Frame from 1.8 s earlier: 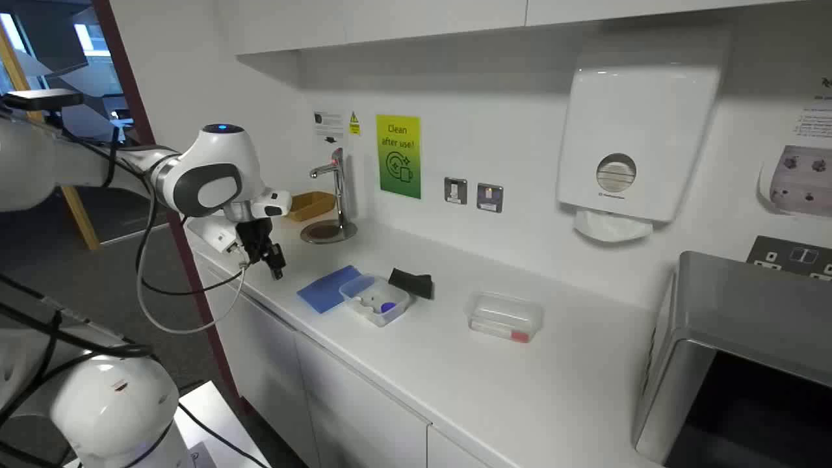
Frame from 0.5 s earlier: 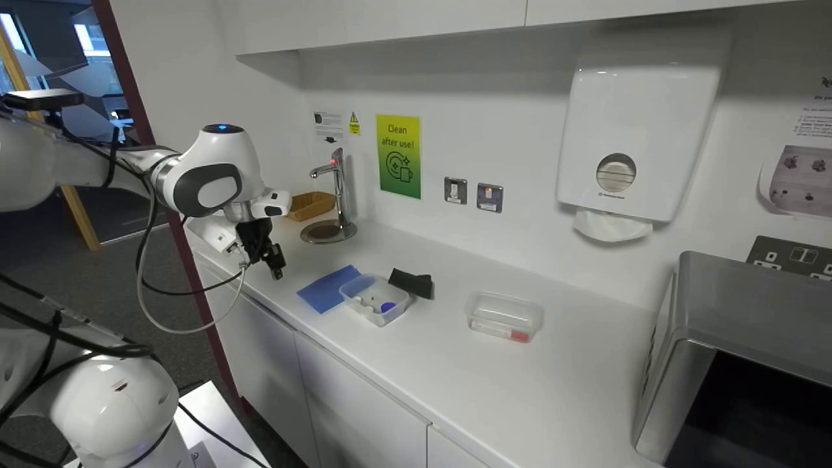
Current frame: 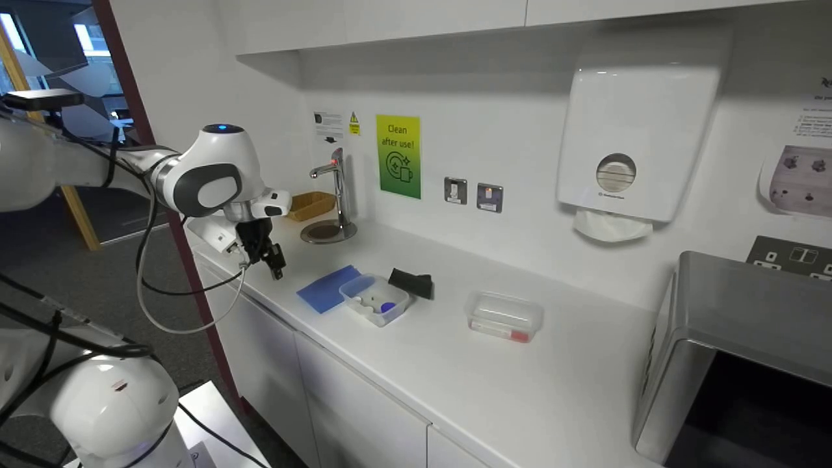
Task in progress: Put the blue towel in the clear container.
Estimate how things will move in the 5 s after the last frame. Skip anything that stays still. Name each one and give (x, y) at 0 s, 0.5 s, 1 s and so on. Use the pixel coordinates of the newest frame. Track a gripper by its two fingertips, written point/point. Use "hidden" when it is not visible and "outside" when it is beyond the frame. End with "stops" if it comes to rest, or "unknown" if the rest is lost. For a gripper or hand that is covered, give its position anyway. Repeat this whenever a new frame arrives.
gripper: (279, 278)/(258, 263) (279, 278)/(258, 263) (279, 278)/(258, 263) (279, 278)/(258, 263) (280, 279)/(258, 265) (306, 289)/(284, 279) (323, 273)/(298, 276) (324, 274)/(298, 277) (324, 276)/(299, 279) (336, 269)/(310, 273) (339, 260)/(316, 265)

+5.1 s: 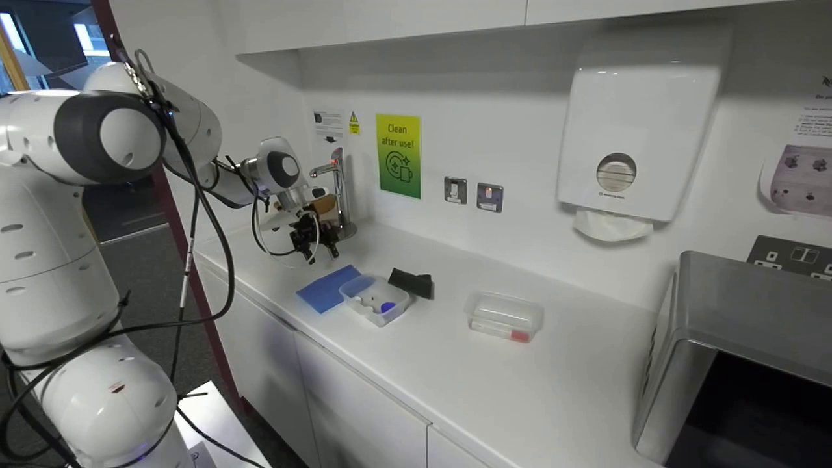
gripper: (336, 259)/(314, 263) (333, 259)/(311, 263) (333, 261)/(311, 264) (336, 263)/(314, 268) (342, 270)/(320, 275) (343, 268)/(321, 272) (339, 265)/(317, 269) (337, 270)/(315, 274) (342, 275)/(320, 278) stops

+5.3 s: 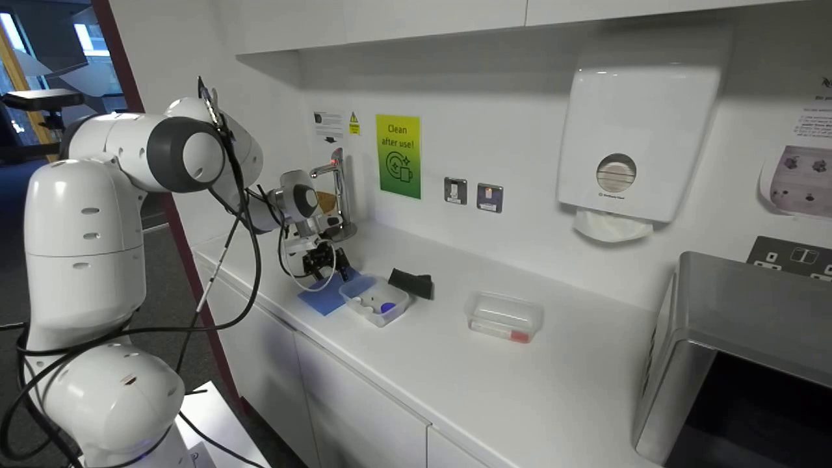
blue towel: (331, 290) (330, 291) (329, 288) (333, 281) (337, 271) (335, 251) (325, 243) (325, 251) (333, 258) (349, 256) (367, 252)
gripper: (345, 282)/(323, 285) (344, 289)/(324, 292) (339, 287)/(332, 288) (337, 284)/(335, 285) (344, 266)/(342, 267) (341, 246)/(339, 245) (331, 238)/(330, 237) (330, 249)/(330, 248) (336, 258)/(337, 257) (353, 254)/(354, 252) (378, 238)/(379, 236)

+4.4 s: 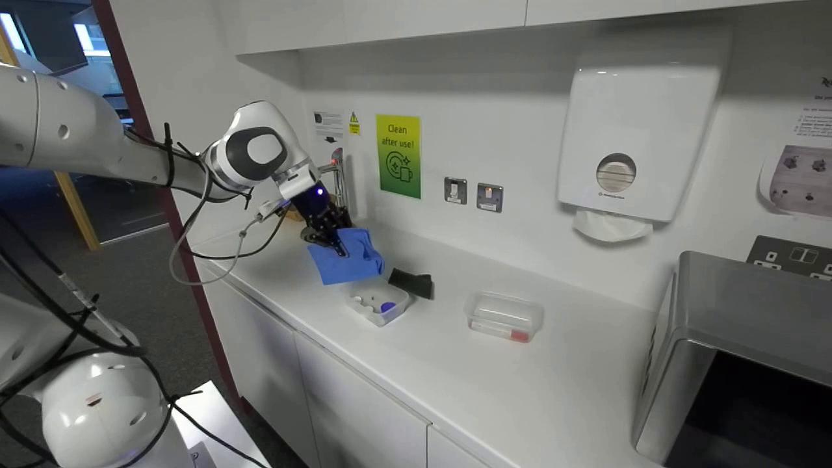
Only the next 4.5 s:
blue towel: (346, 257) (363, 253) (381, 248) (378, 262) (376, 270) (377, 276) stops
gripper: (348, 256)/(350, 254) (375, 240)/(375, 238) (383, 244)/(383, 243) (381, 261)/(381, 259) (380, 267)/(380, 266) (377, 272)/(378, 270) (370, 276)/(375, 265) (360, 253)/(363, 235) (324, 216)/(318, 200) (301, 218)/(288, 200)

